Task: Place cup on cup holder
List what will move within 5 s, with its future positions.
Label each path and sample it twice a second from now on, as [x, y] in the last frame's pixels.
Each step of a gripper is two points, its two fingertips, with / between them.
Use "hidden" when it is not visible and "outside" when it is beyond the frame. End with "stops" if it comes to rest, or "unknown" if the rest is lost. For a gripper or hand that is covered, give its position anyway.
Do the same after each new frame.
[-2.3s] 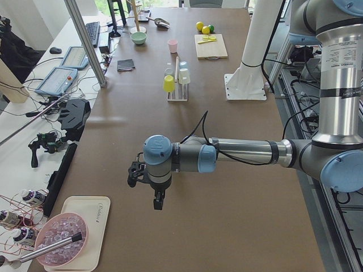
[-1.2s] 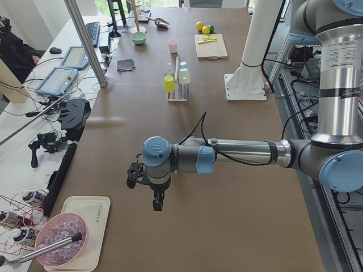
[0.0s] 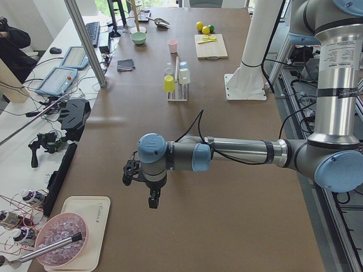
robot's left gripper: [156, 204]/[160, 183] [142, 191]/[147, 171] [142, 171]/[149, 155] [141, 161]/[149, 147] [142, 160]/[149, 146] [150, 162]/[156, 148] [154, 161]/[158, 147] [159, 162]/[163, 149] [163, 165]/[167, 151] [164, 166]/[168, 153] [165, 166]/[169, 153]
robot's right gripper: [178, 5]/outside [176, 10]/[174, 5] [174, 16]/[170, 9] [171, 22]/[165, 16] [167, 31]/[159, 26] [169, 40]/[160, 36] [173, 45]/[164, 42] [176, 48]/[167, 46] stops

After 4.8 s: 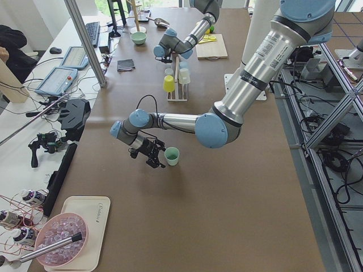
green cup: [172, 156] [172, 156] [172, 156] [172, 156] [172, 156] [172, 156] [172, 155] [172, 153] [171, 147] [168, 142] [168, 142]
robot's left gripper: [165, 167]/[169, 154] [166, 166]/[170, 153] [168, 166]/[172, 153] [169, 166]/[173, 153] [170, 167]/[174, 153] [170, 166]/[175, 153] [173, 165]/[175, 155] [173, 160]/[175, 150] [170, 156]/[174, 146] [167, 151]/[172, 142] [170, 158]/[175, 149]

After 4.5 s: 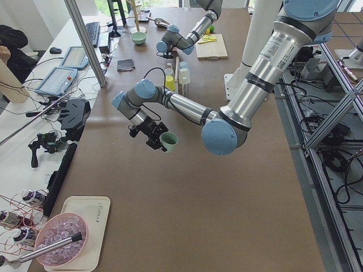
green cup: [168, 142] [168, 142] [167, 142] [163, 138] [152, 126] [149, 114] [148, 102] [149, 92] [153, 83] [163, 76] [173, 70]
pink cup: [173, 46] [173, 46] [173, 46] [173, 46] [172, 45] [169, 35] [167, 28] [166, 30] [164, 31] [163, 32] [161, 33]
robot's left gripper: [167, 151]/[172, 142] [170, 158]/[175, 149] [170, 162]/[176, 154] [154, 141]/[162, 136] [143, 132]/[152, 129] [138, 124]/[147, 121] [137, 103]/[145, 98] [138, 93]/[147, 88] [147, 81]/[155, 77] [161, 73]/[169, 69] [170, 69]/[177, 63]
robot's right gripper: [179, 44]/[170, 44] [179, 45]/[170, 44] [179, 45]/[170, 44] [179, 45]/[170, 44] [178, 44]/[170, 43] [174, 36]/[167, 34] [172, 29]/[165, 26] [172, 31]/[165, 29] [171, 36]/[163, 36] [167, 38]/[159, 39] [164, 38]/[155, 38]

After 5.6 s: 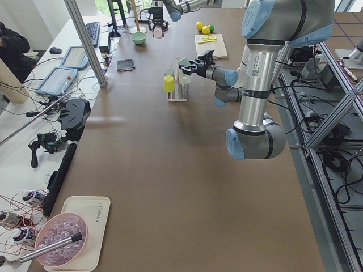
green cup: [185, 66] [185, 66] [184, 67] [184, 66] [183, 66] [183, 68] [183, 69] [183, 70] [183, 72] [183, 73] [183, 78]
pink cup: [158, 32] [157, 34] [156, 36] [156, 38] [158, 38] [160, 34] [164, 37] [167, 45] [168, 50] [166, 54] [166, 57]
robot's left gripper: [179, 66]/[186, 62] [179, 66]/[185, 62] [178, 68]/[185, 64] [179, 66]/[185, 61] [178, 67]/[184, 62] [177, 69]/[183, 64] [176, 69]/[183, 65] [176, 71]/[182, 66] [176, 72]/[182, 67] stops
robot's right gripper: [163, 38]/[154, 38] [163, 37]/[155, 37] [161, 39]/[152, 37] [159, 45]/[150, 43] [162, 41]/[153, 41] [164, 35]/[155, 35] [172, 41]/[162, 43] [175, 49]/[165, 50] [169, 54]/[159, 54] [169, 59]/[159, 59] [170, 61]/[160, 61]

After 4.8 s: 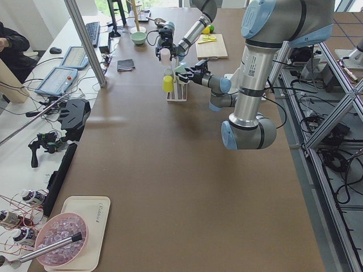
green cup: [183, 74] [183, 82] stops
pink cup: [166, 57] [166, 57] [166, 58] [167, 59] [167, 59] [168, 60] [168, 60] [169, 63] [169, 66] [170, 69] [170, 69]
robot's left gripper: [176, 74]/[182, 69] [176, 75]/[184, 69] [175, 73]/[183, 66] [170, 61]/[179, 55] [157, 52]/[167, 48] [139, 65]/[149, 62] [128, 101]/[140, 98] [130, 116]/[140, 110] [141, 148]/[149, 136] [157, 171]/[160, 155] [165, 196]/[163, 177]
robot's right gripper: [170, 61]/[160, 61] [170, 62]/[160, 62] [170, 62]/[161, 62] [171, 63]/[161, 63] [173, 64]/[163, 64] [173, 65]/[163, 65] [173, 65]/[164, 65] [173, 65]/[163, 65] [174, 64]/[161, 64] [172, 62]/[159, 62] [165, 59]/[152, 58]

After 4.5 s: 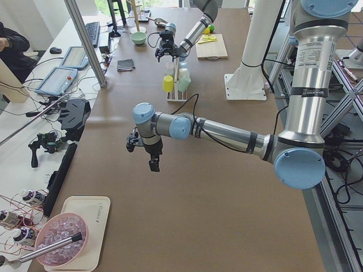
robot's left gripper: [157, 171]/[160, 155] [165, 196]/[163, 176] [168, 205]/[165, 184] [167, 205]/[164, 184] [166, 203]/[164, 182] [167, 204]/[165, 183] [162, 207]/[161, 186] [159, 205]/[159, 183] [153, 191]/[153, 170] [157, 194]/[158, 174] [159, 197]/[161, 177]
robot's right gripper: [172, 62]/[159, 62] [165, 59]/[152, 58] [163, 57]/[150, 56] [157, 51]/[144, 50] [146, 51]/[136, 50] [138, 52]/[132, 49] [138, 49]/[136, 42] [144, 32]/[144, 26] [163, 21]/[164, 15] [179, 13]/[179, 8] [188, 4]/outside

